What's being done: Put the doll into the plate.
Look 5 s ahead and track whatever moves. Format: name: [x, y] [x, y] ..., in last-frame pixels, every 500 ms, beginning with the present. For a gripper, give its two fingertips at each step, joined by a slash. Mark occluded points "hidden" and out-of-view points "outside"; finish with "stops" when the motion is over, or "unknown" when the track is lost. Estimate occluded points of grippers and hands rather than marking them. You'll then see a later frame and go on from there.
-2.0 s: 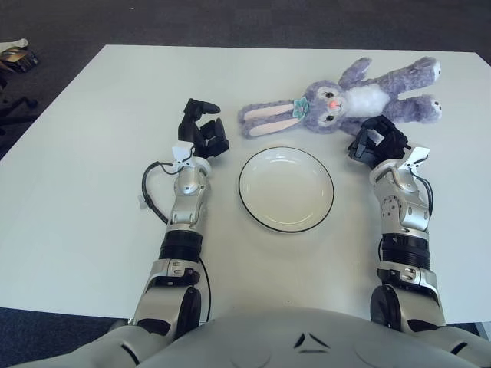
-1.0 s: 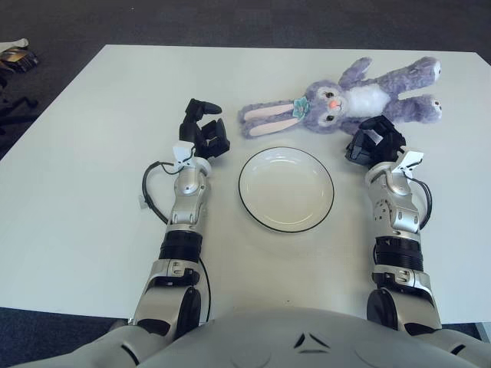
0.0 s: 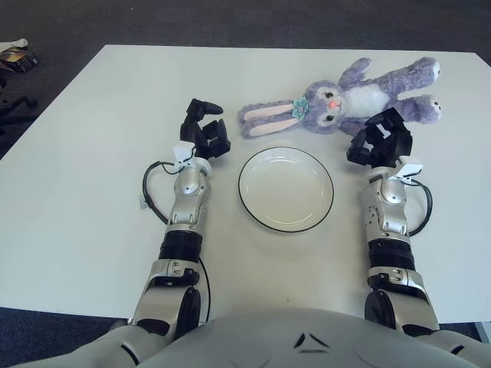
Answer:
right gripper: [362, 130]/[365, 123] [366, 127]/[371, 120] [369, 125]/[374, 117] [368, 126]/[375, 115] [367, 127]/[376, 109] [371, 128]/[378, 96] [374, 129]/[380, 84] [380, 127]/[381, 76] [388, 125]/[382, 70] [394, 123]/[382, 65] [394, 123]/[378, 63]

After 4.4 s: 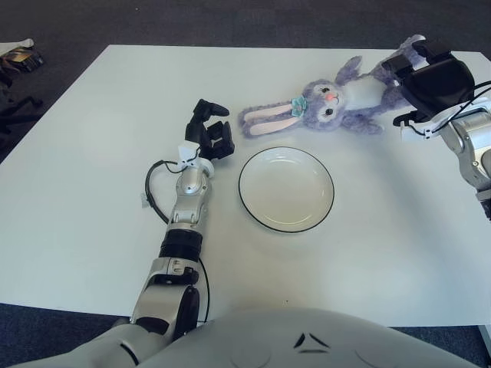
purple plush rabbit doll: [348, 95] [350, 97] [353, 100] [354, 100] [356, 101] [357, 102] [357, 102] [358, 102] [360, 103] stops
right gripper: [394, 123]/[383, 65] [394, 123]/[379, 64] [394, 123]/[375, 62] [394, 126]/[372, 68] [393, 125]/[375, 72] [392, 122]/[379, 72] [391, 119]/[386, 70] [389, 120]/[391, 71] [387, 124]/[392, 74] [386, 128]/[394, 78] [388, 130]/[393, 79]

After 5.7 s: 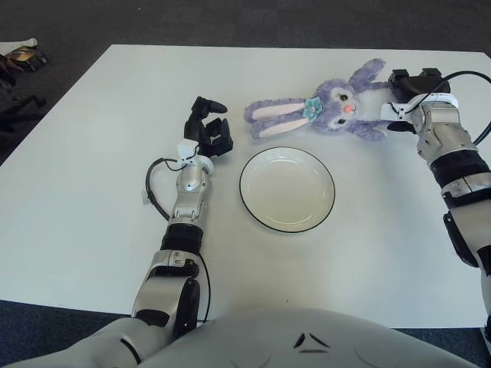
purple plush rabbit doll: [360, 103] [359, 104] [357, 110] [358, 109] [358, 108] [355, 109] [352, 113] [347, 115] [346, 111] [346, 104] [348, 98]
left gripper: [225, 120]/[226, 110] [226, 120]/[227, 110] [226, 120]/[227, 110] [226, 120]/[227, 110] [226, 120]/[228, 111] [228, 121]/[229, 112] [231, 123]/[232, 113] [234, 125]/[237, 114] [236, 126]/[238, 107] [235, 127]/[233, 88] [233, 130]/[232, 77]
right gripper: [387, 127]/[390, 78] [384, 123]/[392, 78] [383, 122]/[390, 84] [384, 123]/[392, 90] [384, 124]/[393, 92] [383, 124]/[392, 91] [382, 123]/[388, 91] [382, 120]/[384, 89] [383, 113]/[382, 83] [386, 103]/[385, 73] [390, 95]/[388, 64]

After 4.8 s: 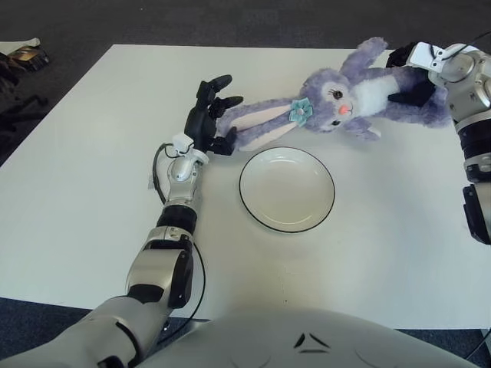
purple plush rabbit doll: [347, 100] [350, 95] [352, 90] [355, 86] [353, 83] [351, 79] [349, 75] [347, 70] [345, 65] [340, 65] [325, 66]
left gripper: [234, 128]/[231, 77] [232, 132]/[233, 76] [229, 137]/[235, 75] [227, 141]/[237, 74] [231, 137]/[234, 73] [235, 133]/[232, 72] [239, 132]/[232, 71] [241, 131]/[233, 70] [243, 130]/[234, 68] [249, 128]/[242, 68] [263, 128]/[255, 68]
right gripper: [388, 97]/[387, 67] [392, 91]/[390, 60] [395, 84]/[394, 53] [399, 77]/[397, 46] [397, 74]/[397, 43] [395, 70]/[396, 40] [394, 65]/[396, 34] [394, 58]/[395, 28] [394, 51]/[394, 21] [388, 51]/[389, 21] [373, 51]/[374, 21]

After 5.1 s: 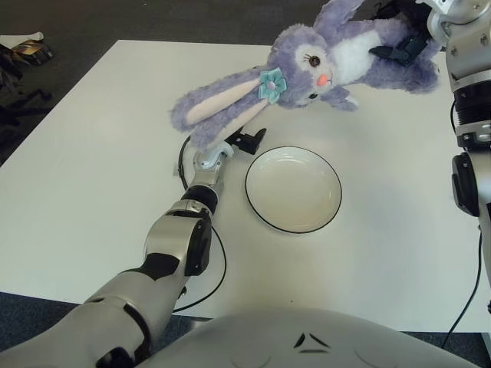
purple plush rabbit doll: [321, 67] [312, 71] [302, 74] [292, 77] [283, 78] [273, 79] [266, 78] [261, 77] [257, 75] stops
left gripper: [265, 129]/[259, 68] [273, 132]/[265, 72] [281, 136]/[271, 75] [284, 136]/[273, 76] [281, 130]/[268, 72] [278, 125]/[263, 68] [271, 118]/[257, 65] [262, 110]/[251, 61] [254, 103]/[245, 57] [254, 99]/[247, 55] [255, 99]/[248, 53]
right gripper: [369, 51]/[371, 21] [358, 52]/[360, 23] [347, 54]/[349, 25] [339, 57]/[340, 29] [333, 62]/[334, 34] [328, 68]/[328, 40] [325, 71]/[326, 43] [323, 72]/[325, 45] stops

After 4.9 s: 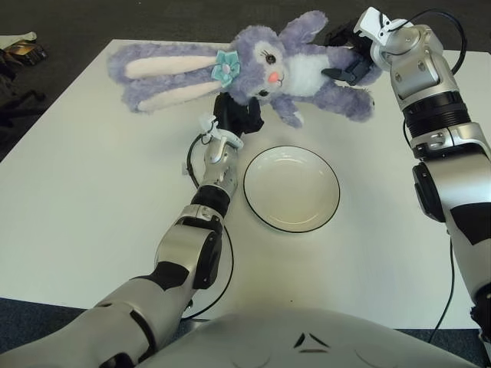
purple plush rabbit doll: [256, 71] [258, 77] [260, 84] [264, 90] [264, 92] [270, 91] [278, 95] [280, 107] [280, 109] [283, 109] [286, 109]
left gripper: [254, 97]/[248, 54] [258, 103]/[251, 51] [262, 109]/[253, 49] [268, 116]/[256, 48] [272, 119]/[253, 46] [282, 118]/[260, 48] [293, 116]/[265, 64] [295, 127]/[267, 75] [296, 128]/[269, 77] [293, 126]/[268, 78] [290, 125]/[267, 78]
right gripper: [321, 72]/[324, 45] [323, 77]/[324, 51] [324, 82]/[324, 57] [325, 88]/[324, 63] [325, 90]/[323, 66] [327, 90]/[323, 67] [331, 92]/[322, 71] [332, 95]/[321, 75] [333, 94]/[321, 75] [335, 91]/[328, 76] [338, 88]/[335, 77]

